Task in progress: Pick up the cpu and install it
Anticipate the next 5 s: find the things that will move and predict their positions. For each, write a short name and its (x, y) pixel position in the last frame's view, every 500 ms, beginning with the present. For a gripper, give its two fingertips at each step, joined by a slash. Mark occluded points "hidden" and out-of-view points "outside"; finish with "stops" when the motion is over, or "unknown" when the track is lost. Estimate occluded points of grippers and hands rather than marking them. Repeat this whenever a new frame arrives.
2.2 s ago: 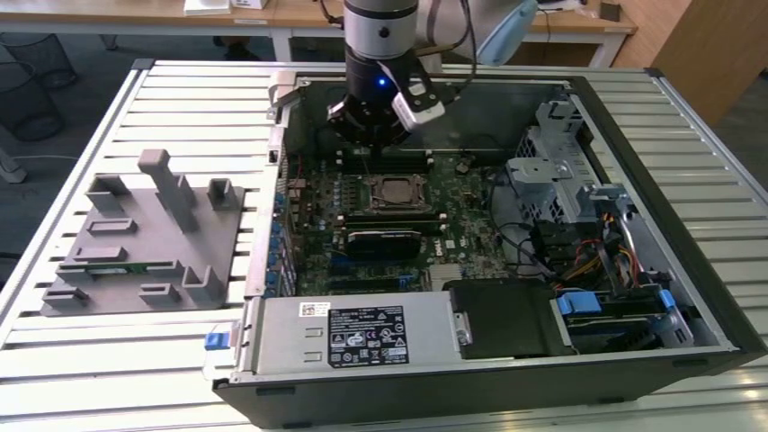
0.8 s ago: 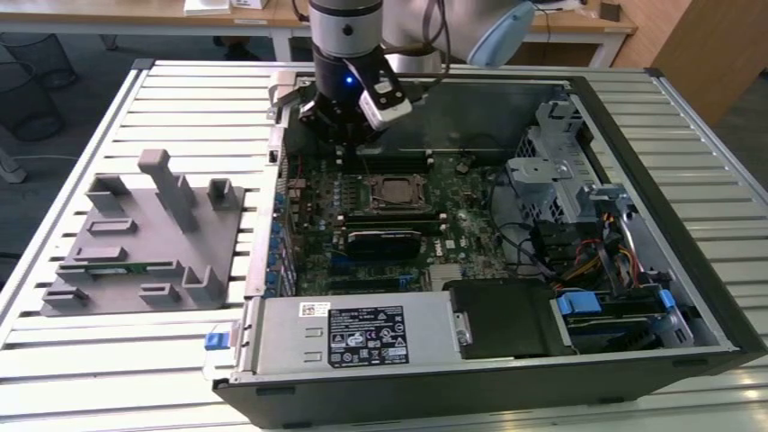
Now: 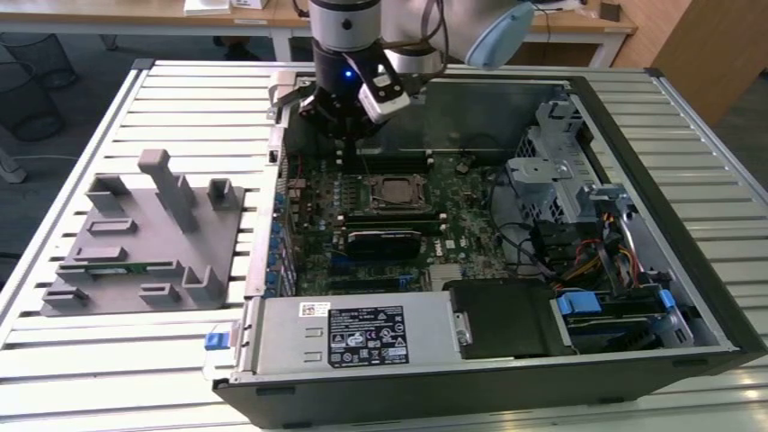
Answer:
metal CPU socket lever: (362, 163) (366, 162) (371, 160) (385, 165) (391, 167) stops
gripper: (350, 163)/(349, 164) (352, 162)/(351, 162) (362, 161)/(362, 161) (375, 162)/(375, 162) (376, 164)/(376, 164) (378, 165)/(378, 165) (383, 168)/(382, 168) (385, 170)/(384, 170) stops

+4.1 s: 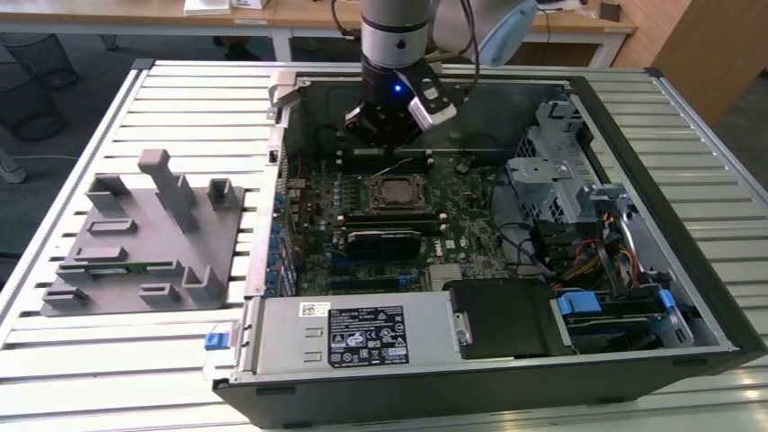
gripper: (386, 169)/(386, 169) (388, 169)/(387, 169) (389, 170)/(389, 170) (390, 171)/(390, 171) (392, 172)/(391, 172) (394, 173)/(394, 173) (398, 173)/(397, 173) stops

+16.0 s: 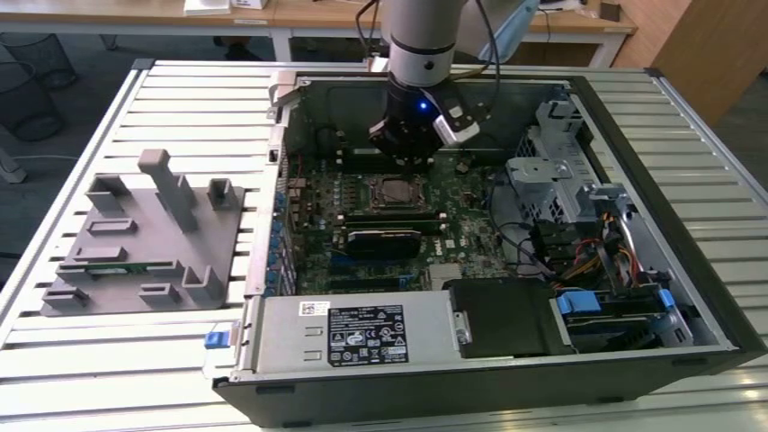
gripper: (406, 179)/(405, 179) (407, 181)/(407, 181) (408, 185)/(408, 185) (409, 189)/(408, 189) (409, 190)/(409, 190) (411, 183)/(410, 183) (411, 182)/(411, 182) (412, 187)/(411, 187) (413, 195)/(413, 195) stops

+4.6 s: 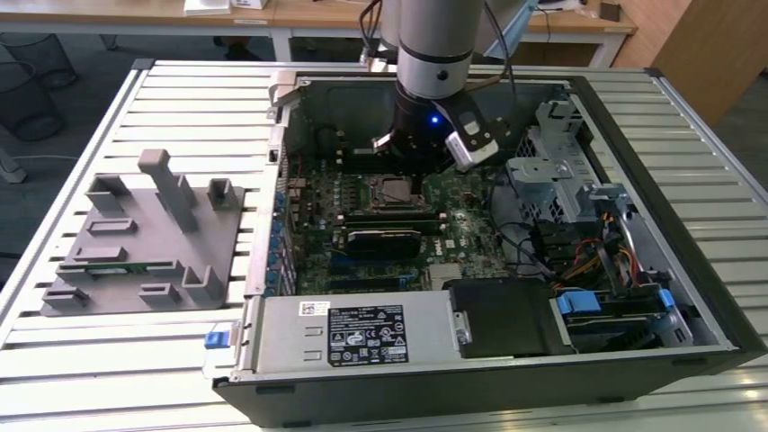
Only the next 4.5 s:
gripper: (414, 196)/(413, 196) (411, 196)/(411, 196) (409, 201)/(408, 201) (399, 204)/(398, 204) (393, 207)/(393, 207) (393, 209)/(392, 209) (392, 209)/(391, 209) (386, 213)/(386, 213) (378, 216)/(378, 216) (374, 218)/(374, 218)

